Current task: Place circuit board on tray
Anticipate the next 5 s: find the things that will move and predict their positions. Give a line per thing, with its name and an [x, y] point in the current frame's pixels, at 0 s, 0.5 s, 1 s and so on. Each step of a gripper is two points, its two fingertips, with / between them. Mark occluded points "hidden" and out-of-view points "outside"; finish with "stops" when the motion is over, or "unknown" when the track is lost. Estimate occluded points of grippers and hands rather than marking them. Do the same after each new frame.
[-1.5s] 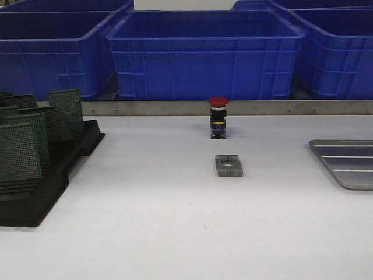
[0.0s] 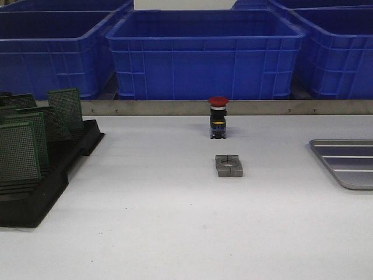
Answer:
green circuit board: [15, 152] [15, 152] [15, 152] [14, 152] [9, 142] [77, 90] [128, 86] [178, 82] [202, 74] [204, 72] [206, 70]
robot's left gripper: outside outside [16, 105]/[5, 120] [26, 132]/[19, 141] [15, 129]/[14, 129] [84, 72]/[84, 73] [185, 51]/[185, 51] [204, 49]/[204, 50] [208, 43]/[207, 43] [208, 43]/[208, 43] [212, 38]/[212, 39]
robot's right gripper: outside outside outside outside outside outside outside outside outside outside [249, 70]/[267, 58]

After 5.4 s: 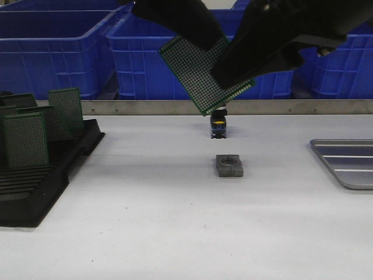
green circuit board: [207, 69] [204, 69] [204, 61] [258, 60] [336, 113] [346, 150] [345, 158] stops
robot's left gripper: [213, 38]/[212, 38] [211, 39]/[211, 39] [218, 29]/[217, 31] [206, 7]/[206, 8] [205, 0]/[205, 1] outside outside outside outside outside outside
robot's right gripper: [228, 68]/[247, 58] [229, 84]/[232, 83] [224, 78]/[225, 78] [267, 80]/[267, 80] [372, 128]/outside [350, 158]/[358, 162] [358, 145]/outside outside outside outside outside

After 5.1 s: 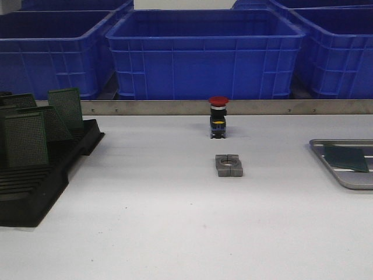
green circuit board: hidden hidden hidden hidden hidden hidden hidden [159, 46] [172, 54] [178, 57] [178, 54]
robot's left gripper: outside outside outside outside outside outside [53, 17]/[53, 18] [157, 15]/[156, 15] [182, 27]/[182, 27] stops
robot's right gripper: outside outside outside outside outside outside outside outside [257, 59]/[273, 44] [195, 75]/[209, 69] [198, 75]/[199, 74]

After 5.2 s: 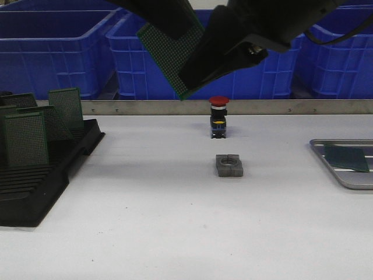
green circuit board: [178, 53] [248, 64] [351, 101] [367, 142] [361, 162] stops
robot's left gripper: [188, 21]/[184, 26] [175, 3]/[171, 14] [169, 1]/[167, 11] [168, 1]/[166, 10] outside outside outside outside outside outside outside
robot's right gripper: [197, 71]/[197, 70] [263, 85]/[263, 85] outside [366, 134]/outside outside outside outside outside outside outside outside

